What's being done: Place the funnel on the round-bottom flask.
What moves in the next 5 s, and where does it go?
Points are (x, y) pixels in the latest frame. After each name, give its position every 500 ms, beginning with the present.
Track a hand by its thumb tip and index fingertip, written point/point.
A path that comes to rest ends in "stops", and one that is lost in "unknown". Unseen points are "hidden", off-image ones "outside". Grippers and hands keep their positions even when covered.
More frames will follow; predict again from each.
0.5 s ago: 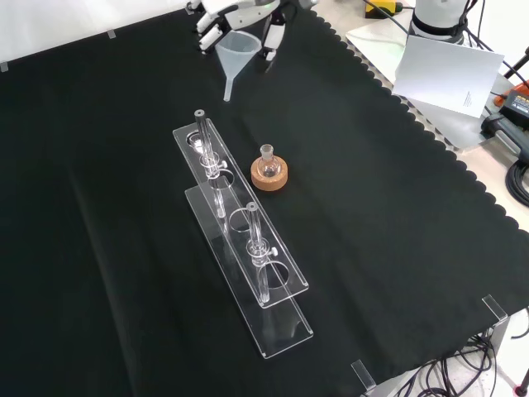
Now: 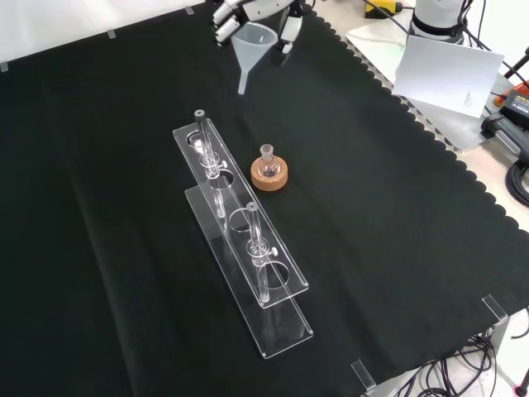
translucent plastic funnel: (251, 50) (270, 55) (288, 61) (293, 74) (289, 91) (284, 109) (280, 113) (270, 112) (275, 112) stops
white five-fingered robot hand: (278, 46)/(231, 38) (297, 52)/(250, 45) (316, 57)/(269, 52) (319, 73)/(273, 68) (312, 95)/(268, 90) (305, 117)/(264, 112) (301, 122)/(260, 115) (293, 121)/(251, 113) (296, 120)/(255, 113) stops

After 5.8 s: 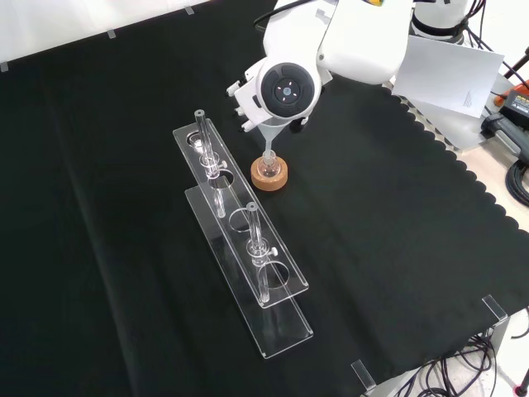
translucent plastic funnel: (273, 122) (272, 121) (272, 124) (271, 128) (268, 132) (266, 135) stops
white five-fingered robot hand: (295, 127)/(254, 122) (294, 126)/(253, 122) (294, 128)/(253, 125) (293, 131)/(251, 129) (291, 134)/(248, 133) (289, 137)/(241, 138) (289, 138)/(235, 142) (293, 141)/(235, 147) (293, 142)/(233, 149) (294, 140)/(230, 146) (303, 123)/(229, 122)

